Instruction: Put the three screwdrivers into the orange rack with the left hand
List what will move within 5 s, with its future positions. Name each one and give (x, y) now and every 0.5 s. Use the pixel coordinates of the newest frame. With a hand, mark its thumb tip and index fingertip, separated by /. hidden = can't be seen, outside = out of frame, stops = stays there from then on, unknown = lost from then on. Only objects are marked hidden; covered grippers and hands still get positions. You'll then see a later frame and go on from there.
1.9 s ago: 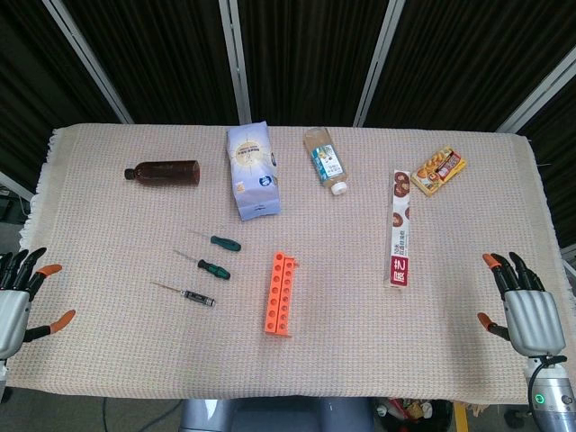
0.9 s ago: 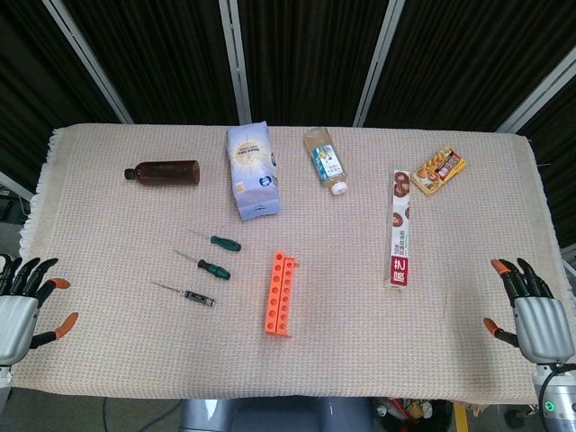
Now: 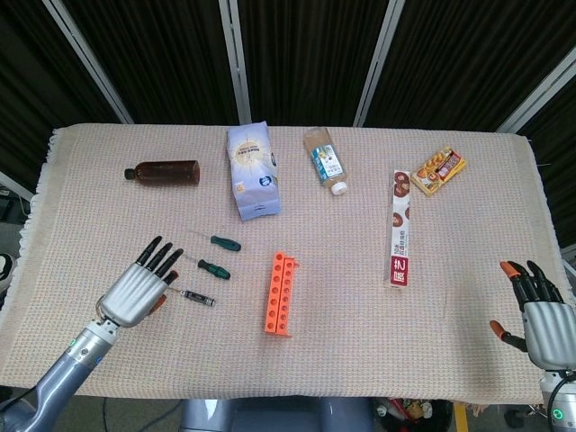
black and silver screwdriver: (186, 293) (186, 293) (185, 293) (186, 290) (186, 289) (185, 289) (186, 290) (189, 295) (206, 295) (236, 298) (260, 300)
left robot hand: (165, 296)/(176, 275) (206, 298)/(214, 285) (211, 304)/(222, 296) (209, 302)/(219, 291) (208, 301)/(218, 290) (208, 301)/(218, 290) (209, 301)/(219, 290) (213, 302)/(222, 290) (223, 301)/(227, 289) (241, 300)/(244, 289) (259, 299)/(263, 287)
right robot hand: (491, 321)/(501, 263) (496, 323)/(507, 264) (500, 325)/(513, 266) (502, 326)/(514, 266) (503, 326)/(515, 266) (505, 327)/(518, 268) (507, 328)/(520, 269) (506, 328)/(519, 269) (500, 328)/(511, 270) (498, 329)/(508, 271) (501, 329)/(512, 272)

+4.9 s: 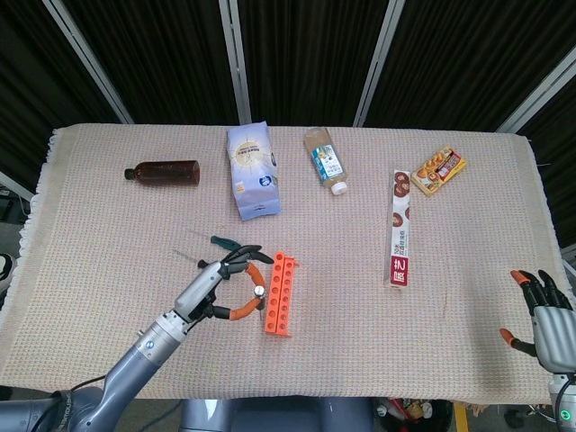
black and silver screwdriver: (259, 301) (265, 297) (272, 296) (272, 299) (272, 304) (272, 309) (273, 310) (273, 310) (274, 311) (273, 312) (279, 312)
left robot hand: (258, 300)/(262, 287) (264, 296)/(267, 284) (272, 296)/(275, 285) (272, 300)/(275, 288) (272, 307)/(275, 295) (274, 312)/(275, 301) (274, 314)/(275, 301) (274, 315)/(275, 302) (275, 317)/(278, 304) (275, 318)/(277, 305) (270, 311)/(287, 283)

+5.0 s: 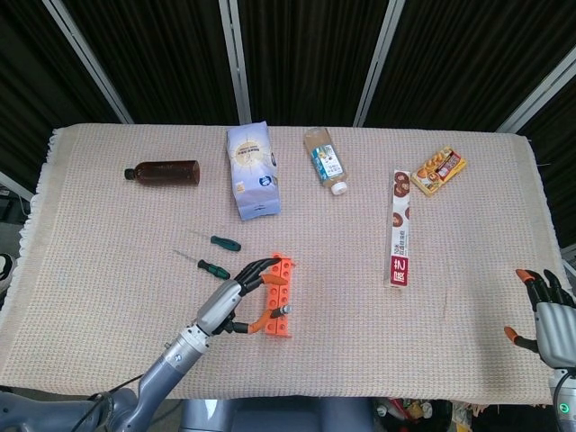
green and black screwdriver: (205, 266) (205, 266) (205, 266) (205, 266) (205, 266) (205, 266) (205, 266) (205, 266) (205, 266) (212, 265) (233, 263)
left robot hand: (270, 311)/(287, 283) (242, 291)/(250, 281) (211, 265)/(213, 256) (213, 267)/(222, 256) (220, 272)/(231, 260) (224, 275)/(236, 263) (225, 277)/(238, 265) (225, 276)/(237, 265) (226, 275)/(237, 265) (229, 275)/(239, 264) (238, 270)/(244, 257)

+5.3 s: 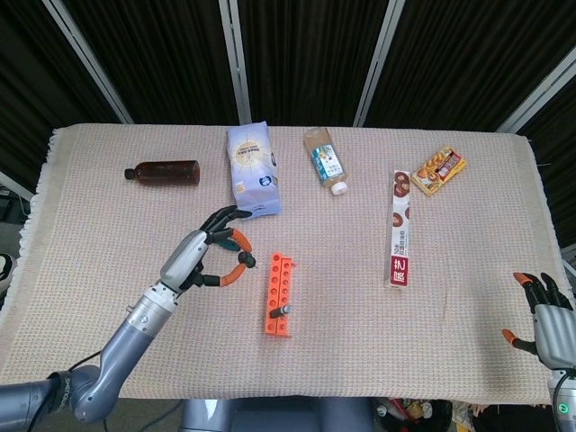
green and black screwdriver: (248, 261) (264, 277) (266, 281) (268, 282) (270, 285) stops
left robot hand: (244, 265)/(249, 252) (260, 281)/(267, 268) (262, 284)/(269, 272) (266, 285)/(273, 272) (270, 290)/(276, 277) (273, 294)/(278, 282) (273, 294)/(280, 276) (262, 286)/(275, 244) (225, 266)/(238, 236) (191, 265)/(200, 243) (201, 253)/(214, 229)
right robot hand: (503, 330)/(514, 274) (506, 331)/(519, 275) (508, 332)/(521, 275) (503, 331)/(514, 274) (476, 330)/(481, 274) (457, 334)/(457, 278) (460, 334)/(460, 277) (460, 331)/(460, 275) (462, 328)/(463, 272) (464, 324)/(466, 266) (468, 325)/(473, 266)

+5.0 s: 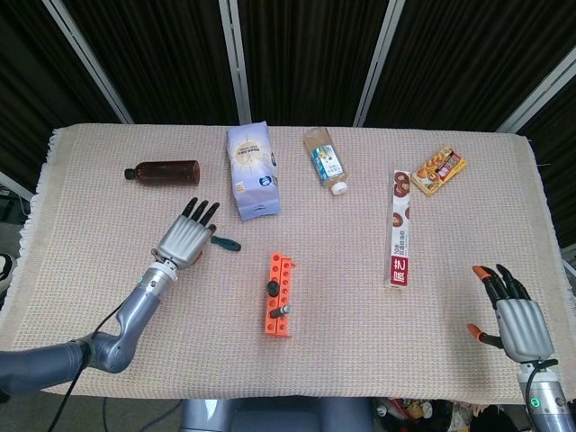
teal-handled screwdriver: (217, 240) (217, 240) (217, 240) (217, 240) (217, 240) (218, 240) (221, 237) (231, 233) (258, 238) (274, 247) (273, 251)
left robot hand: (201, 253)/(214, 229) (226, 243)/(238, 228) (234, 248)/(247, 232) (236, 249)/(249, 235) (236, 249)/(248, 238) (236, 249)/(247, 237) (237, 243)/(247, 229) (240, 241)/(244, 228) (258, 243)/(261, 229) (273, 249)/(275, 235) (272, 252)/(275, 238)
right robot hand: (468, 325)/(473, 266) (477, 327)/(485, 269) (482, 328)/(491, 270) (484, 328)/(494, 270) (486, 328)/(496, 270) (486, 328)/(496, 271) (482, 328)/(490, 270) (479, 328)/(487, 270) (482, 328)/(490, 271) stops

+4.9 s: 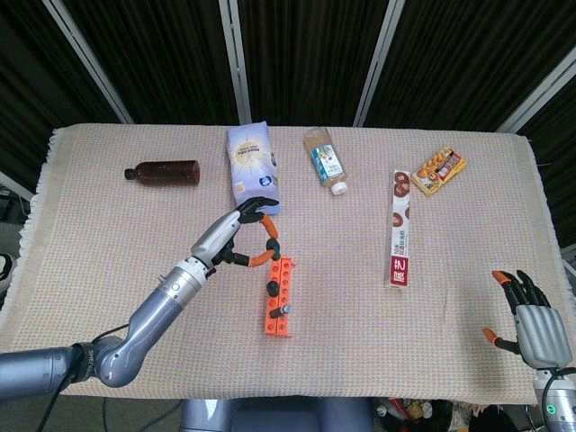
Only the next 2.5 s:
left robot hand: (273, 252)/(275, 238) (270, 254)/(273, 240) (270, 257)/(273, 244) (272, 264)/(274, 252) (272, 272)/(281, 221) (265, 275)/(270, 206)

